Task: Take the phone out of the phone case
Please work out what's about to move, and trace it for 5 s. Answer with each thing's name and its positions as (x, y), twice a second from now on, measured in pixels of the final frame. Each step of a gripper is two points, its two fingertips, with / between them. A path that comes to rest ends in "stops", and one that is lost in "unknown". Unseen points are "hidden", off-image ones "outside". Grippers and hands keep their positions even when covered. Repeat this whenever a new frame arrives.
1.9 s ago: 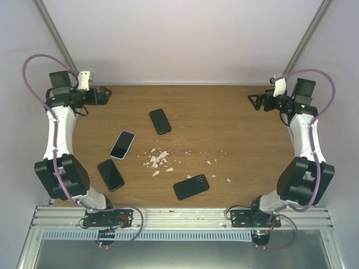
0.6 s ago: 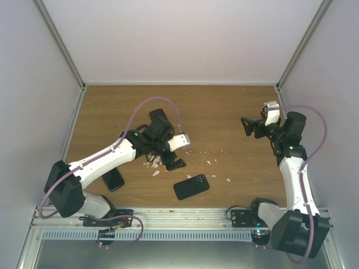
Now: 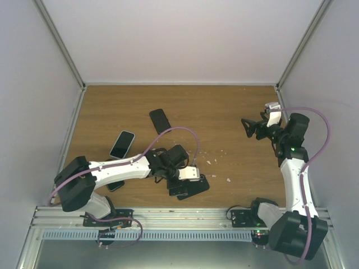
black phone case: (191, 187) (191, 187) (191, 187) (191, 183) (191, 174) (192, 171) (190, 160) (190, 144) (190, 150) (192, 154) (192, 159)
black smartphone: (191, 187) (191, 187) (191, 187) (191, 183) (191, 174) (192, 171) (190, 160) (190, 144) (190, 150) (192, 154) (192, 159)
robot's left gripper: (185, 174)/(186, 195) (188, 177)/(189, 198) (188, 176)/(190, 197) (185, 172)/(188, 191) (183, 165)/(187, 182) (187, 165)/(190, 180) (186, 147)/(191, 161) (186, 140)/(187, 152) (188, 147)/(183, 159) (191, 152)/(185, 163) (192, 157)/(184, 166)
robot's right gripper: (242, 120)/(261, 114) (241, 121)/(259, 114) (241, 121)/(257, 115) (242, 118)/(259, 113) (243, 118)/(260, 113) (244, 115)/(262, 110) (239, 119)/(254, 109) (233, 136)/(243, 115) (222, 156)/(224, 130) (209, 156)/(207, 139) (204, 157)/(204, 155)

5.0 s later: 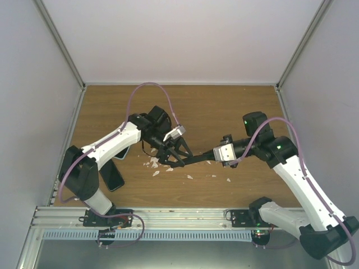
black phone case: (192, 160) (191, 158) (192, 159) (192, 157) (193, 156) (194, 154) (196, 142) (196, 145) (197, 145) (197, 142) (196, 122)
black smartphone: (192, 160) (191, 158) (192, 159) (192, 157) (193, 156) (194, 154) (196, 142) (196, 145) (197, 145) (197, 142) (196, 122)
robot's left gripper: (192, 156)/(184, 166) (191, 142)/(184, 155) (191, 128)/(186, 141) (200, 113)/(197, 129) (199, 121)/(198, 137) (198, 116)/(200, 133) (189, 116)/(188, 139) (193, 139)/(192, 157) (193, 146)/(192, 158) (192, 143)/(192, 145) (192, 126)/(192, 128)
robot's right gripper: (204, 157)/(204, 155) (203, 154)/(203, 152) (204, 157)/(204, 154) (205, 155)/(204, 152) (205, 154)/(205, 152) (206, 154)/(206, 152) (208, 142)/(208, 140) (209, 144)/(210, 142) (209, 145)/(209, 143) (209, 141)/(209, 134) (211, 121)/(214, 104)

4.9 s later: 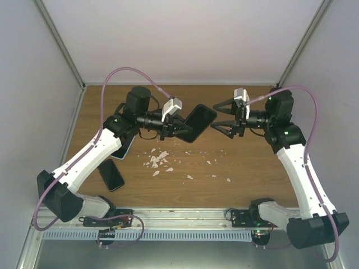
black phone case: (196, 123) (196, 116) (197, 115) (198, 114) (199, 114) (200, 116) (201, 117) (202, 117) (203, 116) stops
black smartphone: (196, 123) (196, 116) (197, 115) (198, 114) (199, 114) (200, 116) (201, 117) (202, 117) (203, 116) stops
robot's left gripper: (192, 128)/(192, 129) (193, 121)/(193, 122) (192, 120)/(193, 121) (183, 115)/(185, 120) (178, 129)/(178, 135) (179, 130)/(180, 135) (183, 131)/(183, 137) (184, 131)/(184, 135) (185, 130)/(185, 132) (186, 127)/(186, 129) (187, 126)/(188, 129)
robot's right gripper: (211, 125)/(214, 108) (210, 111)/(211, 102) (204, 104)/(204, 103) (207, 103)/(207, 102) (208, 105)/(208, 104) (209, 106)/(208, 104) (210, 106)/(209, 105) stops

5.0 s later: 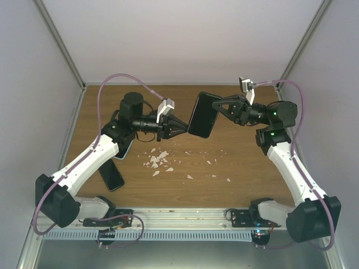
black phone case: (205, 115) (202, 117) (201, 119) (199, 119) (196, 118) (193, 117) (189, 117) (181, 125) (170, 127) (156, 123) (145, 127)
black smartphone: (205, 115) (202, 117) (201, 119) (199, 119) (196, 118) (193, 117) (189, 117) (181, 125) (170, 127) (157, 123) (145, 127)
robot's left gripper: (187, 126)/(188, 129) (191, 123)/(191, 127) (195, 121)/(194, 126) (194, 123)/(194, 125) (191, 122)/(191, 123) (187, 119)/(187, 119) (186, 123)/(187, 123) (184, 129)/(185, 129) (164, 130)/(165, 129) (153, 126)/(154, 125) (142, 132)/(143, 131)
robot's right gripper: (212, 105)/(211, 104) (209, 108)/(209, 107) (208, 109)/(207, 108) (206, 109)/(205, 108) (202, 112)/(202, 111) (213, 99)/(213, 95) (240, 47)/(250, 42) (257, 17)/(265, 22) (258, 16)/(266, 21) (241, 23)/(250, 25) (183, 87)/(197, 76)

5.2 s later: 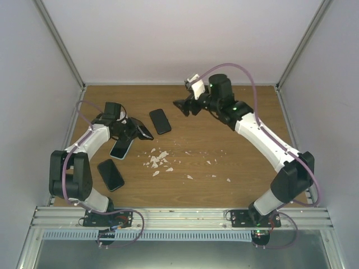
black phone case: (140, 129) (136, 127) (137, 127) (137, 127) (137, 127) (137, 126) (137, 126) (139, 123) (140, 123) (139, 122) (138, 120)
black smartphone: (141, 128) (136, 126) (137, 126) (138, 126) (138, 126) (139, 125) (140, 124) (142, 121) (143, 120) (149, 113) (163, 99)
robot's left gripper: (140, 133)/(141, 132) (135, 131)/(136, 130) (137, 131)/(138, 130) (138, 131)/(138, 129) (138, 130)/(139, 129) (139, 130)/(139, 129) (141, 130)/(141, 129) (143, 126)/(144, 125) (144, 126)/(144, 125) (144, 126)/(144, 125) (136, 126)/(137, 125)
robot's right gripper: (174, 102)/(188, 89) (150, 126)/(158, 111) (145, 134)/(150, 122) (138, 134)/(143, 123) (139, 133)/(143, 123) (139, 131)/(143, 122) (140, 130)/(143, 122) (143, 126)/(144, 123) (145, 124)/(146, 122) (147, 123)/(148, 121) (163, 100)/(164, 99)

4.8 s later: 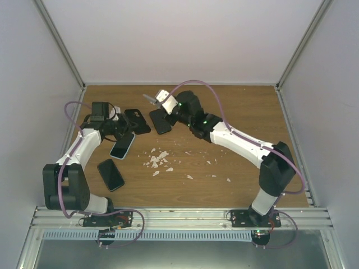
black phone case: (137, 121) (140, 118) (142, 116) (145, 114) (147, 112) (148, 112) (148, 112) (148, 112) (151, 113) (164, 115) (179, 116)
black smartphone: (155, 103) (174, 93) (192, 101) (210, 109) (227, 116) (228, 118) stops
robot's left gripper: (137, 127)/(138, 126) (138, 124)/(139, 123) (144, 122)/(145, 121) (146, 118)/(147, 117) (146, 118)/(147, 117) (146, 118)/(147, 117) (146, 118)/(147, 117) (146, 118)/(147, 117) (147, 118)/(147, 118) (162, 121)/(163, 121) (176, 122)/(177, 122)
robot's right gripper: (159, 105)/(160, 104) (179, 95)/(180, 94) (216, 104)/(217, 103) (234, 118)/(235, 117) (231, 117)/(232, 116) (230, 118)/(230, 117) (228, 121)/(231, 116) (225, 128)/(231, 116) (222, 124)/(231, 110) (215, 104)/(228, 92) (205, 114)/(214, 107)

